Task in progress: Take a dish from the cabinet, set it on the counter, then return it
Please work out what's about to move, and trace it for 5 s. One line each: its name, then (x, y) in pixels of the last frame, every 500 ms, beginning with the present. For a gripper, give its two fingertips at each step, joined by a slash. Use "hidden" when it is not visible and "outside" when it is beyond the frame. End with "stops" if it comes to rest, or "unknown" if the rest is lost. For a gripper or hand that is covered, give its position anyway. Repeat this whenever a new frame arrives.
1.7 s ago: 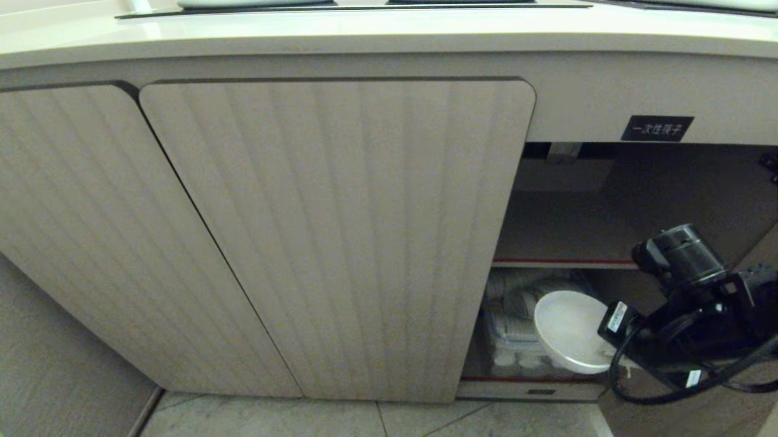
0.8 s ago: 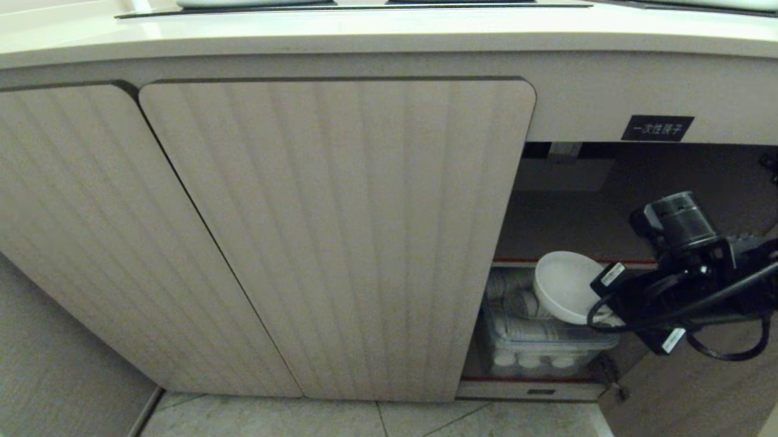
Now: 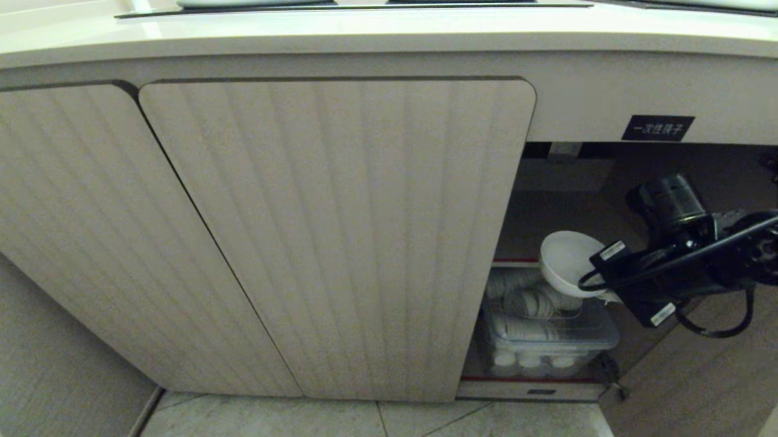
white bowl: (575, 265) (570, 256) (567, 254) (567, 256) (564, 253) (565, 246) (562, 240) (556, 231) stops
robot's right gripper: (592, 288)/(597, 293) (584, 278)/(588, 283) (583, 273)/(587, 277) (584, 276)/(588, 280) (582, 271)/(587, 275) (583, 266)/(587, 271) (578, 259)/(583, 263) (571, 249)/(575, 253) stops

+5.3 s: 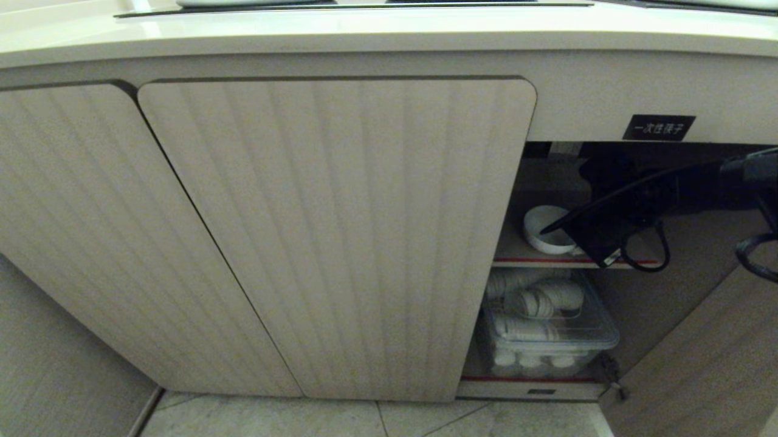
robot's right gripper: (568, 247)/(571, 250) (567, 246)/(570, 249) (565, 242)/(569, 246) (559, 237)/(575, 253) (554, 231)/(583, 259) (556, 230)/(592, 260) (559, 230)/(602, 258) (560, 225)/(605, 252) (562, 219)/(609, 243) (562, 213)/(609, 235) (560, 207)/(609, 223)

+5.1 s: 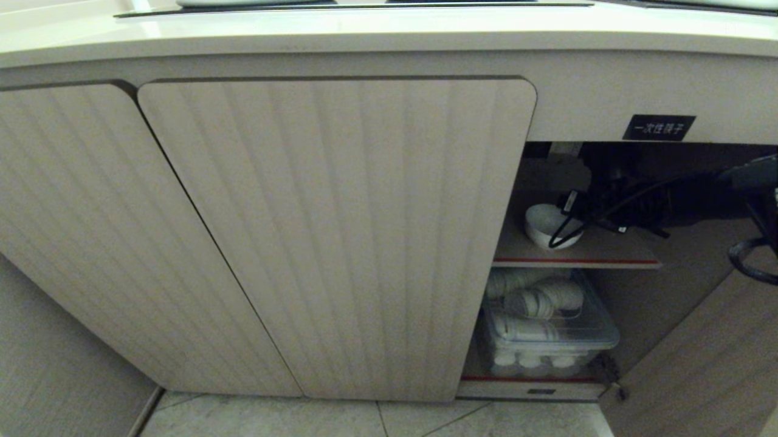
robot's right gripper: (560, 206)/(609, 221) (560, 201)/(611, 212) (563, 196)/(615, 208) (568, 193)/(621, 203) (573, 201)/(628, 212) (574, 205)/(630, 216) (573, 211)/(628, 222) (573, 214)/(630, 222) (577, 220)/(635, 228) (581, 233)/(640, 238) (583, 251)/(643, 254)

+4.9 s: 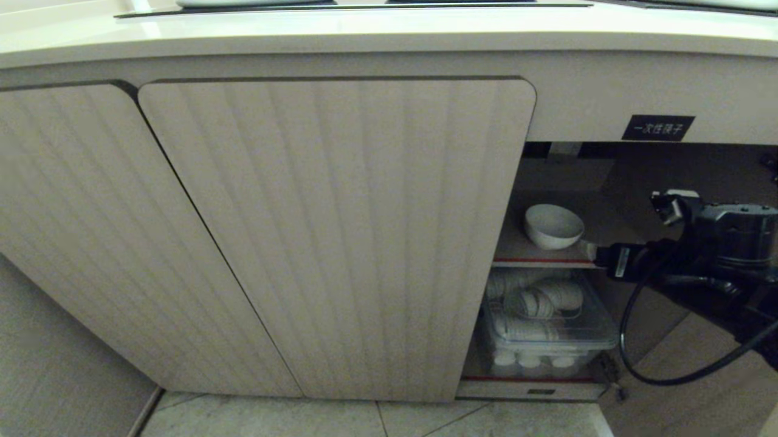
robot's right gripper: (581, 246)/(641, 250) (586, 266)/(646, 268) (599, 291)/(661, 292) (626, 321)/(693, 321) (664, 351)/(700, 350) (688, 373)/(690, 373) (693, 385)/(696, 384) (717, 431)/(720, 430) outside outside outside

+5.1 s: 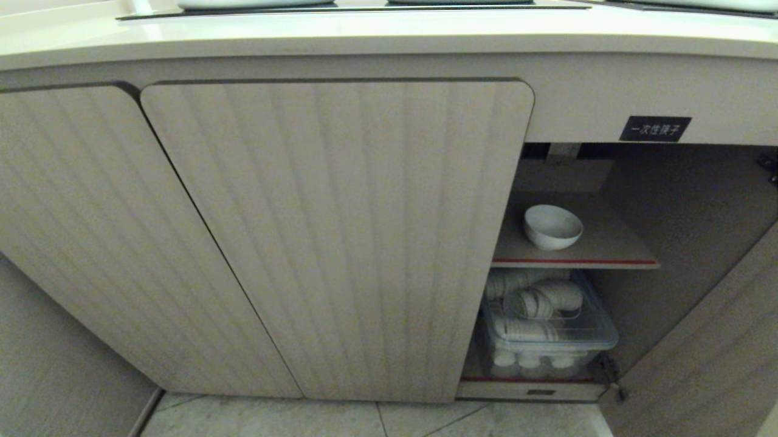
white bowl: (553, 227) (553, 227) (553, 227) (553, 227) (553, 227) (553, 227) (553, 227) (553, 227) (550, 220) (538, 198) (530, 180)

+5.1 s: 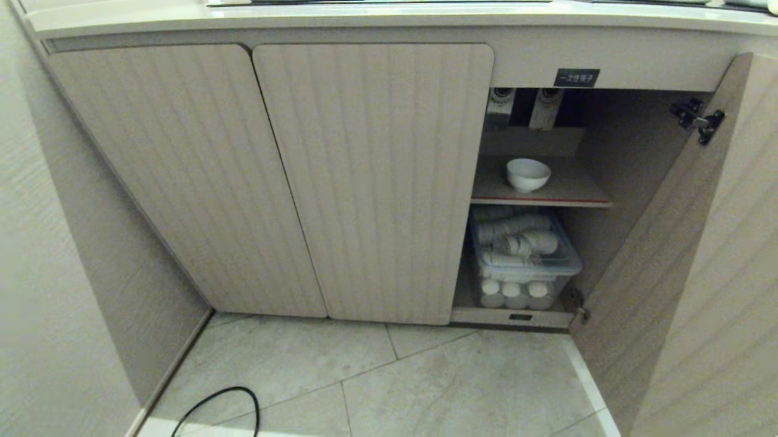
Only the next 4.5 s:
white bowl: (528, 175) (524, 168) (524, 168) (524, 168) (521, 169) (508, 171) (490, 173) (481, 174) stops

